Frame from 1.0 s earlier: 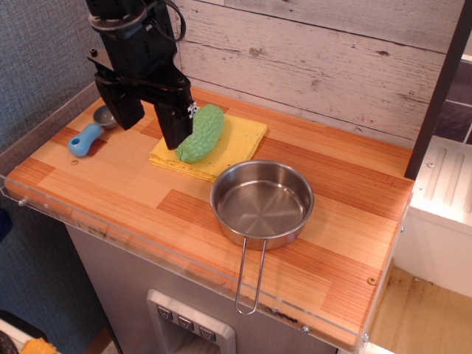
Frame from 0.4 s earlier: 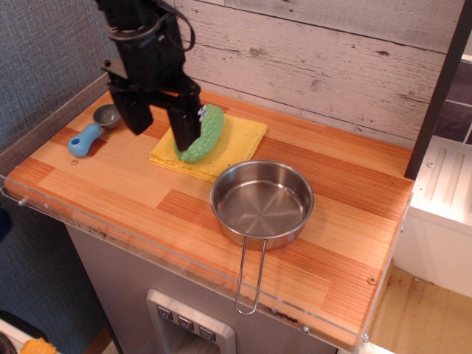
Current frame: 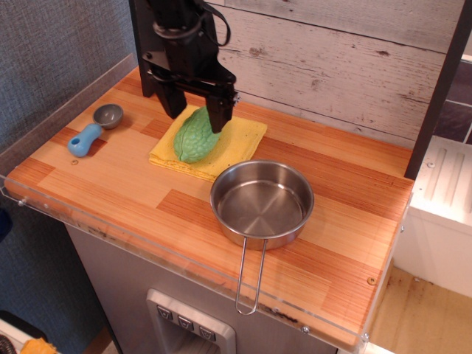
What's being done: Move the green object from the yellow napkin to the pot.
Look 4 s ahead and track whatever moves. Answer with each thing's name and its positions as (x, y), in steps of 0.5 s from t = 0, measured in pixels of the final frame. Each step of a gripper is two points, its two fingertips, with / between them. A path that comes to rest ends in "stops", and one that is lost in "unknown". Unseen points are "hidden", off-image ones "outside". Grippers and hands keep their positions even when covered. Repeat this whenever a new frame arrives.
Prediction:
green bumpy gourd: (200, 134) (200, 135) (215, 144) (242, 156) (261, 184) (269, 196) stops
black robot gripper: (176, 116)/(218, 131) (183, 131)/(223, 147) (197, 145)/(235, 164) (225, 157)/(265, 178) (242, 169)/(282, 195) (185, 126)/(233, 151) (99, 96)/(148, 116) (85, 108)/(128, 121) (85, 108)/(128, 121)

